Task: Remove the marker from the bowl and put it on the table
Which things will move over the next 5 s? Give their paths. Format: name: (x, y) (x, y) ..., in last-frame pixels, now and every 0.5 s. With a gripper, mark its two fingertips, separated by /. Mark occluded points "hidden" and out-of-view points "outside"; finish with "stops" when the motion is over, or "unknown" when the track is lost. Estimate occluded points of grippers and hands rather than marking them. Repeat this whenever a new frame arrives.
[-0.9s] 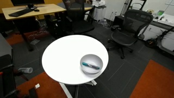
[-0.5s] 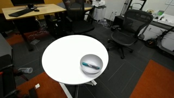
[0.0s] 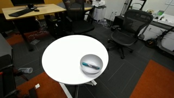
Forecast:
gripper: outside (5, 8)/(11, 1) (39, 21)/(43, 13) (66, 39)/(68, 29) (78, 52)/(80, 42) (85, 60)/(88, 50) (88, 65)/(90, 56) (89, 68)/(92, 59) (89, 70)/(92, 61) (90, 70)/(92, 63) (92, 68)/(92, 67)

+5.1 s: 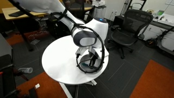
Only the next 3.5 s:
teal marker: (91, 66) (94, 62) (90, 52) (78, 51) (67, 50) (65, 55) (64, 59) (65, 60)
gripper: (92, 68)/(92, 67) (95, 65)/(95, 63) (91, 54)/(92, 53) (76, 47)/(77, 46) (67, 52)/(68, 50) (65, 57)/(67, 56) (64, 61)/(66, 59) (63, 63)/(66, 60)

